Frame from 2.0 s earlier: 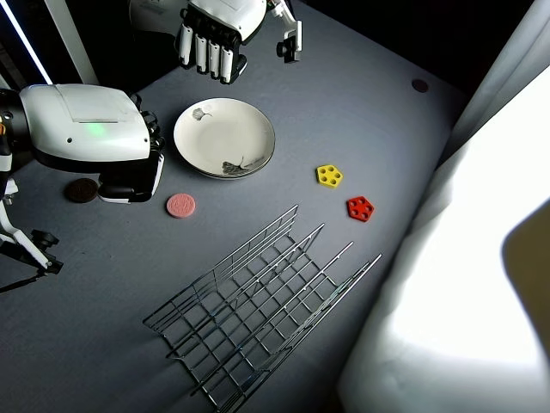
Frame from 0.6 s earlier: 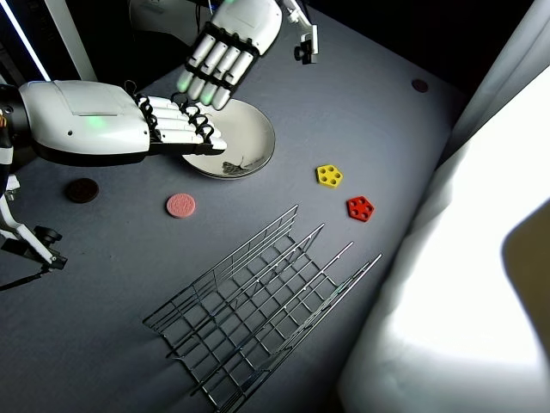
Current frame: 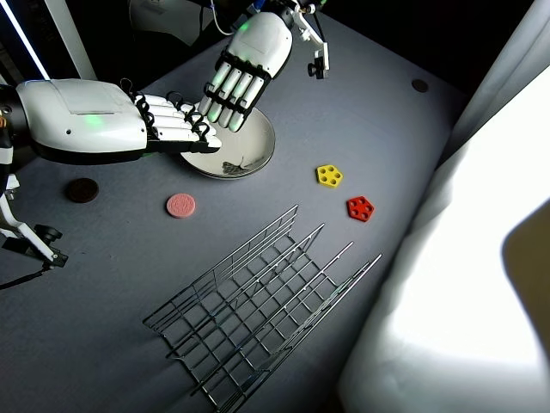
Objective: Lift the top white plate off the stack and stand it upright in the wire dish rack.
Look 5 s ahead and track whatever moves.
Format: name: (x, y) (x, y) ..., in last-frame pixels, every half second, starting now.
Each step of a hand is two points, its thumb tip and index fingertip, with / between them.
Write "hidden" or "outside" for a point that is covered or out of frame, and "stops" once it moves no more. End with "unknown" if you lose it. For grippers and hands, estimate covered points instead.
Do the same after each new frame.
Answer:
white plate with ginkgo leaf print: (224, 137) (224, 137) (224, 137) (224, 137) (224, 137) (223, 139) (220, 140) (212, 142) (202, 144) stops
left robot hand: (137, 132)/(202, 115) (137, 133)/(201, 115) (137, 135)/(200, 117) (137, 135)/(199, 118) (136, 136)/(199, 118) (137, 140)/(200, 122) (136, 147)/(200, 125) (137, 154)/(200, 128) (144, 163)/(203, 133) (152, 174)/(208, 144) (158, 172)/(211, 143)
right robot hand: (219, 82)/(203, 112) (235, 87)/(219, 120) (243, 91)/(229, 120) (245, 92)/(231, 118) (248, 93)/(235, 121) (248, 96)/(235, 124) (242, 97)/(228, 125) (232, 98)/(213, 127) (223, 101)/(201, 131) stops

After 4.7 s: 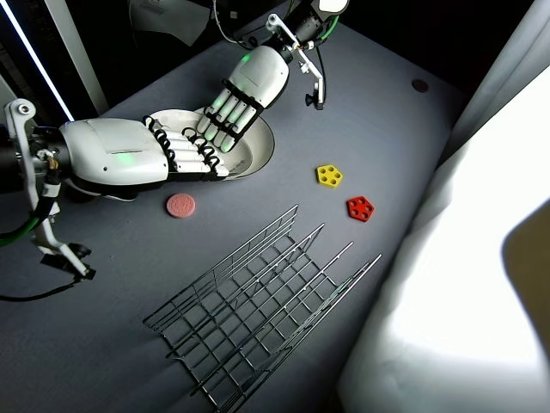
white plate with ginkgo leaf print: (200, 145) (202, 145) (203, 145) (204, 145) (205, 145) (205, 144) (206, 143) (210, 141) (213, 136) (221, 139) (233, 147)
left robot hand: (156, 178)/(211, 150) (159, 167)/(211, 139) (162, 157)/(212, 129) (167, 155)/(211, 131) (172, 159)/(208, 142) (174, 154)/(206, 135) (176, 150)/(203, 129) (182, 147)/(209, 124) (191, 138)/(218, 113) (202, 137)/(229, 111) (214, 139)/(241, 113)
right robot hand: (223, 103)/(199, 132) (222, 103)/(198, 132) (220, 103)/(197, 132) (220, 102)/(196, 132) (220, 102)/(197, 132) (231, 96)/(213, 131) (243, 89)/(229, 129) (263, 78)/(258, 122) (277, 67)/(281, 109) (283, 56)/(292, 98) (285, 52)/(296, 93)

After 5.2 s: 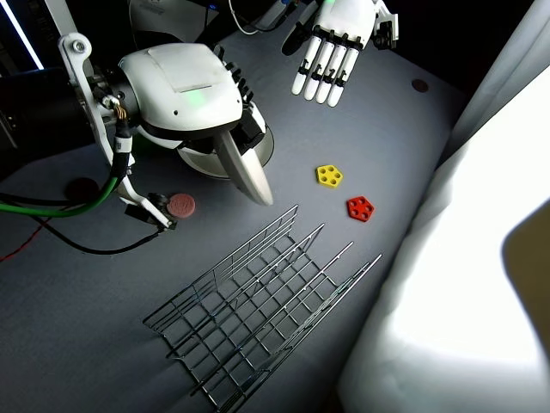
white plate with ginkgo leaf print: (238, 151) (248, 145) (267, 148) (283, 151) (307, 161) (331, 172) (343, 202) (348, 223) (366, 214) (349, 234) (355, 237)
left robot hand: (219, 140)/(247, 114) (228, 133)/(256, 106) (244, 134)/(274, 106) (258, 137)/(289, 108) (280, 143)/(318, 111) (303, 148)/(348, 113) (314, 173)/(366, 136) (320, 188)/(378, 149) (335, 173)/(404, 129) (321, 193)/(394, 154) (323, 193)/(404, 145)
right robot hand: (286, 52)/(296, 93) (286, 51)/(297, 95) (284, 48)/(302, 89) (284, 48)/(301, 89) (285, 49)/(302, 90) (286, 49)/(302, 90) (286, 49)/(302, 90) (286, 50)/(302, 91) (287, 51)/(304, 92) (289, 51)/(306, 93) (290, 52)/(308, 94)

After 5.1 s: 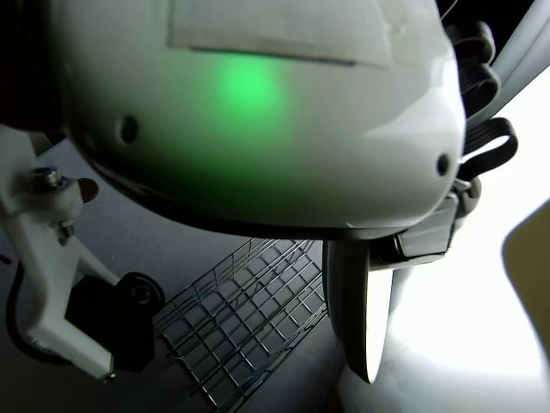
white plate with ginkgo leaf print: (357, 237) (321, 293) (297, 331) (273, 322) (254, 302) (240, 280) (231, 267) (223, 270) (213, 274) (201, 282) (205, 290)
left robot hand: (325, 191)/(407, 141) (288, 241)/(379, 189) (271, 275)/(365, 237) (251, 262)/(353, 215) (233, 249)/(324, 209) (220, 231)/(304, 195) (210, 220)/(288, 184) (199, 224)/(270, 185) (188, 229)/(254, 190) (176, 239)/(243, 205) (180, 250)/(246, 217)

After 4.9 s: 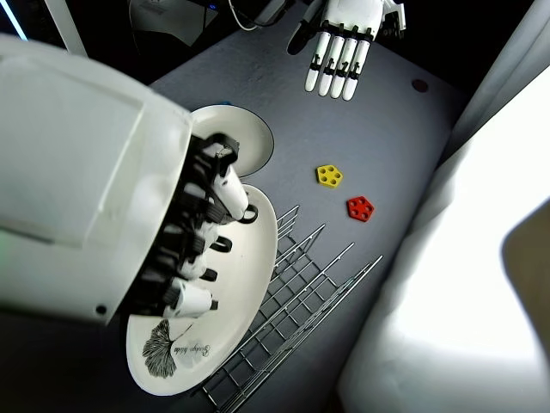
white plate with ginkgo leaf print: (202, 289) (217, 293) (229, 316) (260, 316) (285, 317) (283, 324) (270, 325) (272, 331) (273, 335) stops
wire dish rack: (259, 308) (264, 309) (270, 311) (281, 312) (291, 313) (285, 313) (272, 309) (276, 314) (278, 317) stops
left robot hand: (176, 249)/(242, 217) (193, 257)/(261, 216) (207, 286)/(275, 250) (242, 285)/(302, 246) (268, 286)/(329, 248) (266, 300)/(322, 264) (254, 304)/(310, 273) (259, 304)/(334, 276) (268, 293)/(361, 262) (269, 256)/(381, 222) (223, 216)/(320, 182)
right robot hand: (291, 51)/(309, 90) (291, 51)/(308, 90) (291, 51)/(308, 90) (291, 51)/(308, 90) (291, 51)/(308, 90) (290, 51)/(305, 90) (289, 50)/(301, 89) (288, 50)/(300, 89) (284, 50)/(295, 88) (274, 50)/(281, 87) (271, 48)/(279, 83)

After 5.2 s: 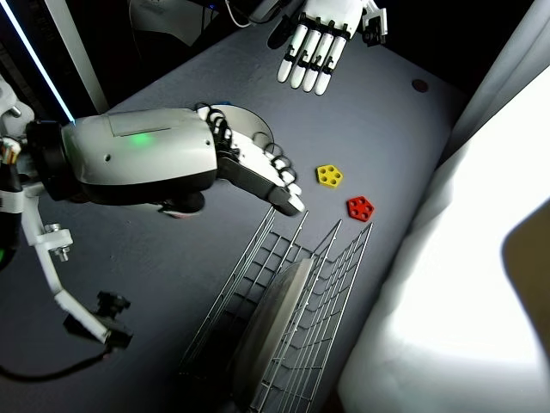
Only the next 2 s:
left robot hand: (198, 203)/(279, 167) (137, 139)/(217, 100) (88, 115)/(172, 74) (88, 113)/(180, 66) (88, 104)/(185, 50)

